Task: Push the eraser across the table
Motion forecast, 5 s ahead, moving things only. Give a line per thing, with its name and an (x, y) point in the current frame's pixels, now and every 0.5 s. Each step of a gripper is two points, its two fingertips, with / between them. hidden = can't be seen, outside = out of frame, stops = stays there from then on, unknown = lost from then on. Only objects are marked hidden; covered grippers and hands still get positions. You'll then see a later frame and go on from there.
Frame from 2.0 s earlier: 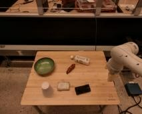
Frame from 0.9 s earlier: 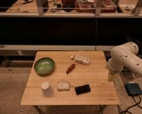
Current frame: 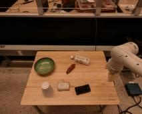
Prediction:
robot's right gripper: (109, 81)/(106, 68) (109, 81)/(106, 68) (106, 87)/(102, 73) (104, 98)/(101, 87) (98, 102)/(98, 100) (90, 101)/(90, 100) (87, 101)/(86, 100) (87, 101)/(87, 100) (88, 99)/(88, 98) (86, 98)/(86, 97) (85, 96)/(85, 95)

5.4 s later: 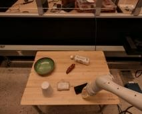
black eraser: (82, 88) (81, 86) (80, 84) (79, 82) (78, 79) (77, 77) (75, 74) (73, 70) (70, 65) (69, 64) (69, 63)
dark red pepper: (71, 69) (71, 69) (71, 69) (71, 69) (71, 69) (71, 69) (71, 69) (68, 66) (63, 61) (62, 60) (62, 60)
robot's right gripper: (83, 94)/(83, 93) (83, 91)/(83, 90) (83, 88)/(83, 87) (82, 85)/(82, 84) (80, 83)/(80, 82) (79, 80)/(79, 79) (77, 78)/(77, 77) (76, 73)/(75, 72) (73, 69)/(73, 68) (69, 66)/(69, 65) (72, 65)/(71, 65)

